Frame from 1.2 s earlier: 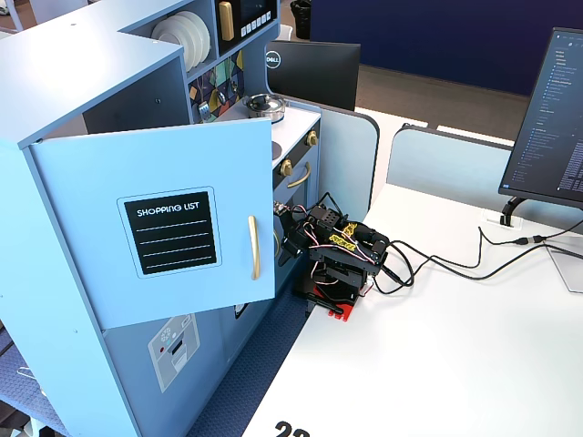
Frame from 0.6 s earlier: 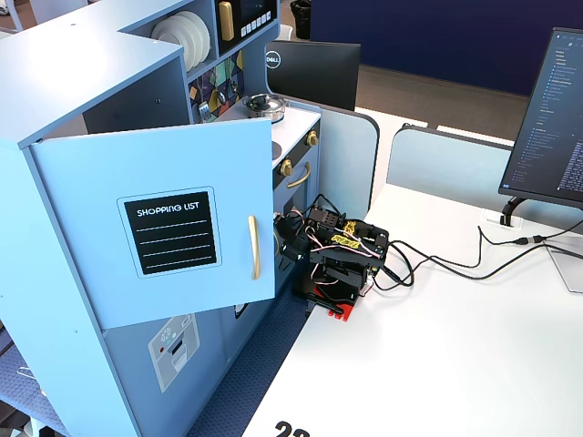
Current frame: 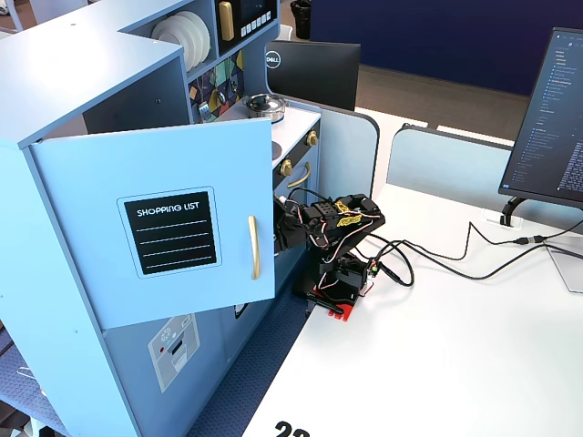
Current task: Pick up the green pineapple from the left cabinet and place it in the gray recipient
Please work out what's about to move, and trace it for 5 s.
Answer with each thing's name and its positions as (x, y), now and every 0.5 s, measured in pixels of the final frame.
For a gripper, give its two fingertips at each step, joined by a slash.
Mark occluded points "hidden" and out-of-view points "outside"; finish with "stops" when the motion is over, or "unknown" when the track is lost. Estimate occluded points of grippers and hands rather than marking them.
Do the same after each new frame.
black robot gripper: (240, 252)/(236, 244) (225, 231)/(226, 215) (218, 231)/(221, 211) (208, 233)/(212, 213) (199, 237)/(204, 218) (192, 239)/(196, 224) (187, 239)/(190, 228) (199, 227)/(203, 216) (222, 202)/(226, 192) (239, 165)/(244, 156) (230, 146)/(236, 137)

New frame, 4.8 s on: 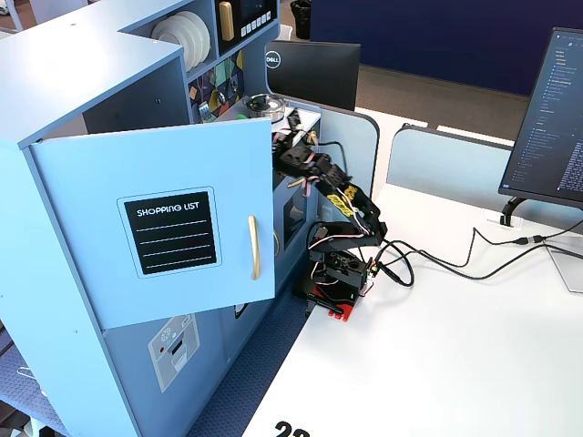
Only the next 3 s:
black robot gripper: (240, 140)/(246, 132) (217, 154)/(222, 145) (208, 161)/(218, 143) (229, 169)/(235, 154) (252, 215)/(252, 205) (264, 257)/(261, 252) (274, 263)/(270, 260)

